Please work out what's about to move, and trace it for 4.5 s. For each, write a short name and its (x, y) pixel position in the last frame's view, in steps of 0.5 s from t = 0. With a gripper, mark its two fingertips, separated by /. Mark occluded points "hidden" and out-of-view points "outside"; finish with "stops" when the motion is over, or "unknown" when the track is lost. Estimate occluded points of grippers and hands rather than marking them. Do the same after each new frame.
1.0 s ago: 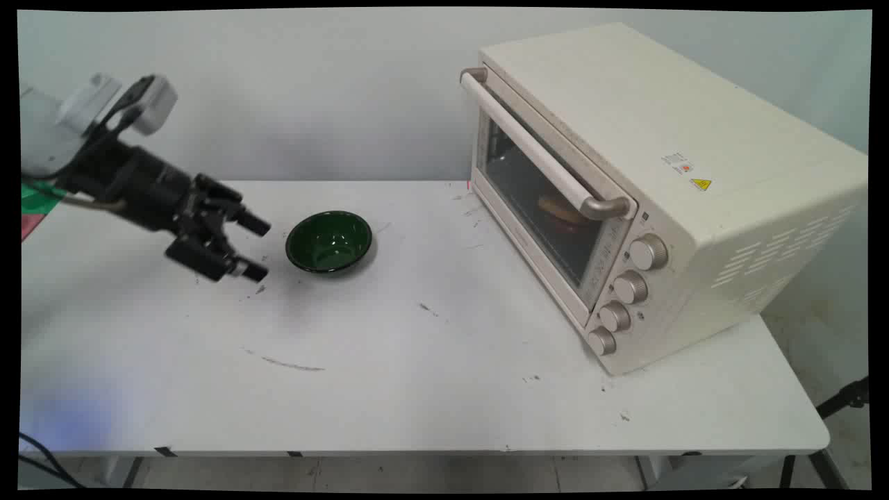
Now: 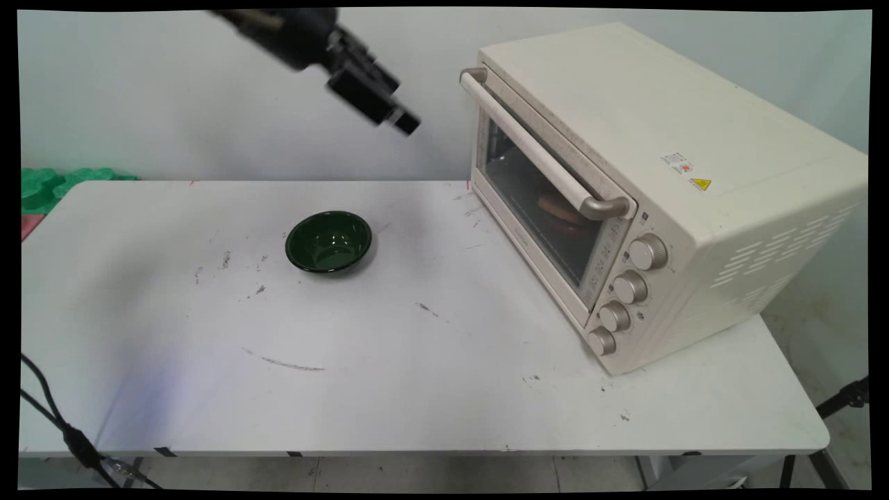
oven door with glass window and handle: (542, 190) (542, 190) (542, 190) (542, 190) (542, 190) (541, 191) (532, 196) (516, 205) (496, 216) (482, 227)
black robot gripper: (414, 131)/(397, 87) (458, 118)/(440, 91) (502, 106)/(483, 94) (529, 118)/(507, 113) (539, 129)/(518, 128) (537, 132)/(520, 135) (517, 143)/(503, 148) (484, 162)/(469, 168) (455, 188)/(437, 194) (438, 216)/(418, 222)

